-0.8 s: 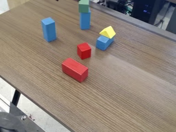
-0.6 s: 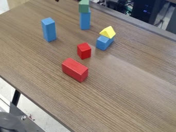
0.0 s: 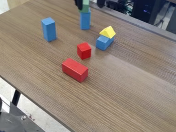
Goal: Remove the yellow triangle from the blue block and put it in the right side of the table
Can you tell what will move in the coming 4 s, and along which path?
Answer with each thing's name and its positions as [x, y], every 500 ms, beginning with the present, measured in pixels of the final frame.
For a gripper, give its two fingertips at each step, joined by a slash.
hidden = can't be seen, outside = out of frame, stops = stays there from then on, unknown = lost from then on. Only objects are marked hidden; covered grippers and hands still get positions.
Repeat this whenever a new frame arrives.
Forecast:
yellow triangular block: [108, 32] [108, 32] [108, 32] [108, 32] [108, 32] [110, 34] [119, 41] [128, 48] [138, 55]
black robot gripper: [80, 10]/[101, 7] [98, 15]/[113, 10] [101, 20]/[115, 14] [102, 26]/[114, 19] [101, 36]/[112, 29] [105, 37]/[113, 31] [113, 43]/[123, 39] [122, 50]/[133, 46] [130, 56]/[143, 53]

